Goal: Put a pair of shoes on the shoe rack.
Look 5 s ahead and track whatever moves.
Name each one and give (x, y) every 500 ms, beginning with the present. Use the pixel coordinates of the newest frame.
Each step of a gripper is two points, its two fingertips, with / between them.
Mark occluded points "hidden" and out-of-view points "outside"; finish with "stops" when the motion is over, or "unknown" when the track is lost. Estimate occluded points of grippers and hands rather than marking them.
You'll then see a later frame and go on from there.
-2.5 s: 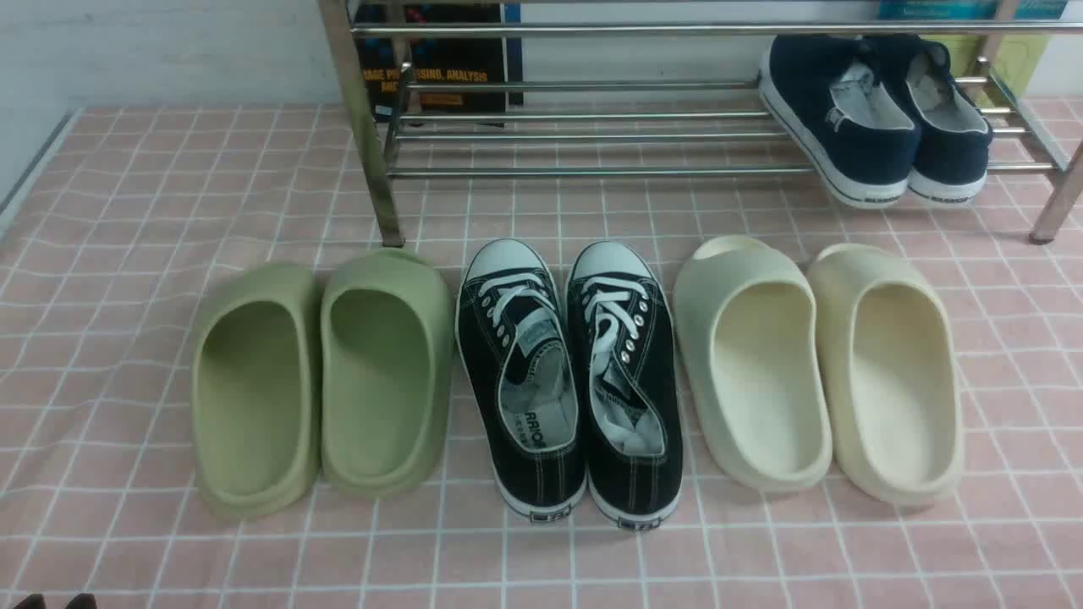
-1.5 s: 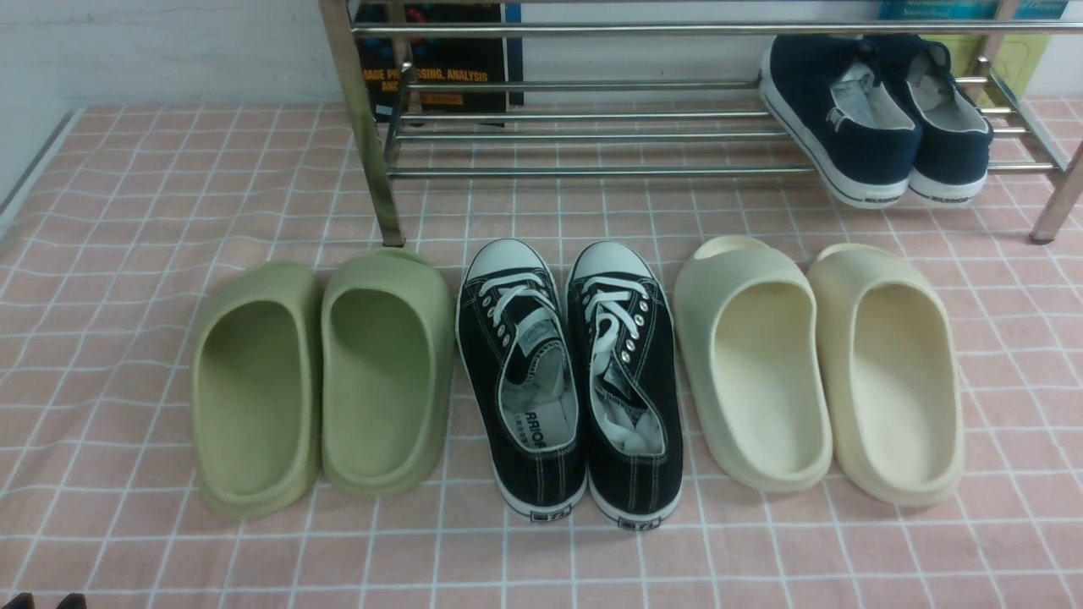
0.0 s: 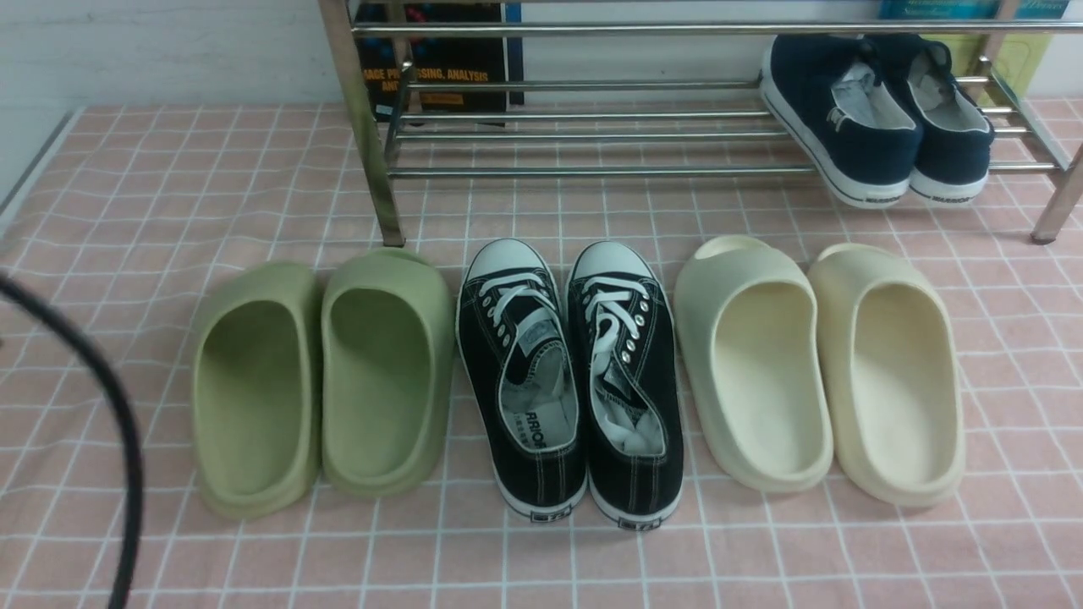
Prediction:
black canvas sneaker: (521, 381) (521, 381) (522, 381) (526, 358) (517, 240) (487, 155) (507, 126) (517, 127) stops
robot's left gripper: outside (316, 345)/(322, 345) (493, 360)/(555, 376) (531, 386)/(536, 387) (519, 190)/(520, 190) (489, 106)/(491, 106) (507, 86)/(508, 86) (530, 86)/(531, 85) (506, 83)/(543, 76) (436, 48)/(454, 51) (494, 178)/(495, 178)

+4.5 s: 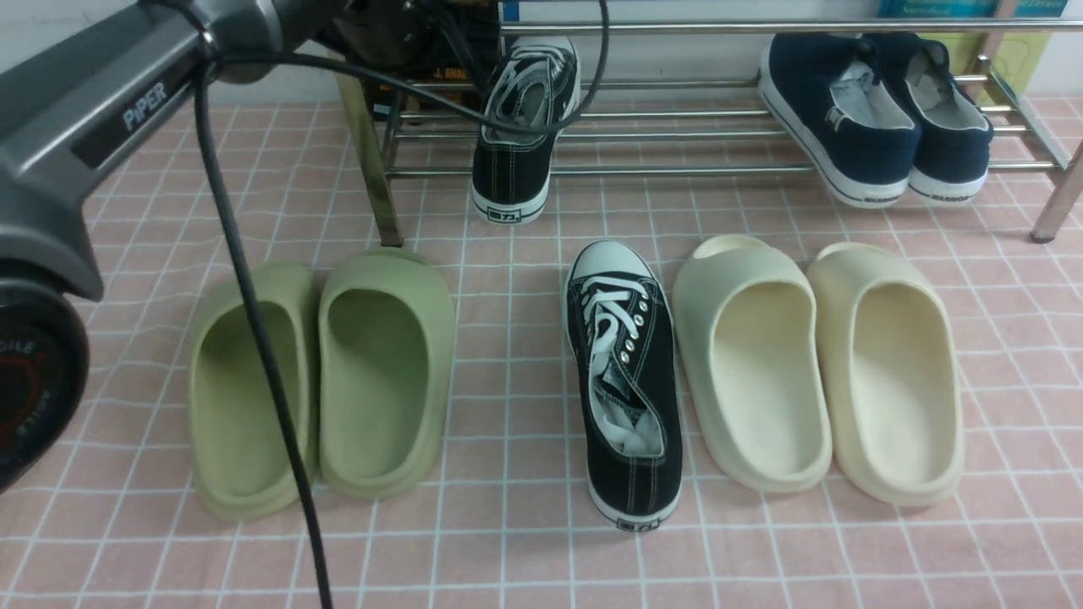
black canvas sneaker: (626, 384) (626, 384) (626, 384) (625, 384) (624, 385) (623, 386) (625, 385) (634, 360) (657, 253) (648, 190) (640, 127)
cream slipper: (753, 364) (753, 364) (753, 364) (753, 364) (753, 364) (753, 364) (753, 364) (766, 369) (819, 389) stops
cream slipper: (887, 372) (887, 372) (887, 372) (887, 372) (887, 372) (887, 372) (887, 372) (899, 374) (949, 381) stops
robot's left gripper: (436, 48)/(454, 51) (494, 178)/(495, 178) (511, 186)/(512, 186) (539, 204)/(539, 204) (653, 332)/(663, 335) (623, 356)/(678, 376) (600, 304)/(669, 329) (623, 391)/(636, 396) (629, 217)/(635, 218) (643, 137)/(648, 136) (629, 124)/(636, 123)

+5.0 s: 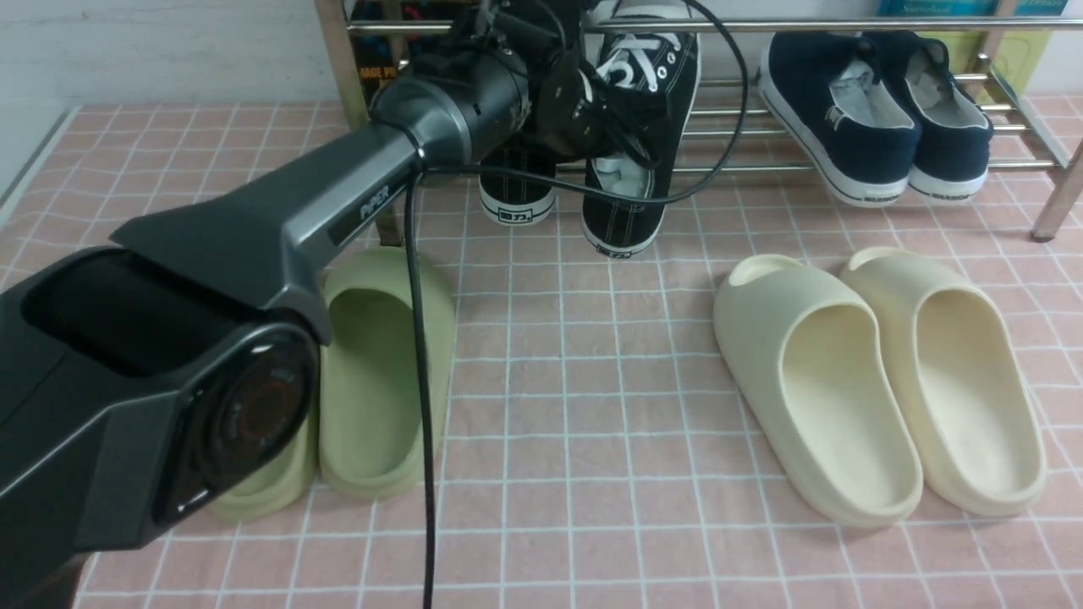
black canvas sneaker: (640, 127) (621, 142) stops
robot's left gripper: (629, 124)/(636, 123) (621, 81)/(664, 74) (609, 12)/(623, 13) (609, 250)/(609, 250) (661, 193)/(661, 193) (630, 166)/(631, 166) (540, 212)/(541, 213) (552, 201)/(554, 202) outside (65, 429)/(70, 431) (103, 493)/(107, 496)

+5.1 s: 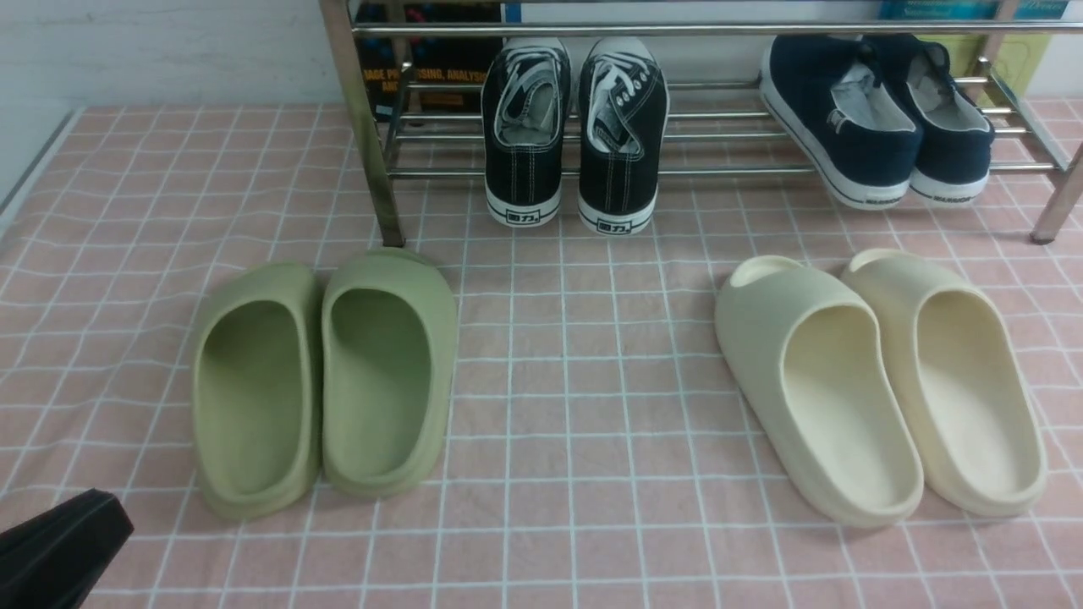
robot's left gripper: (112, 498)/(117, 500) (129, 543)/(136, 545) (119, 599)/(127, 599) (116, 600)/(125, 602) (93, 598)/(103, 599) stops

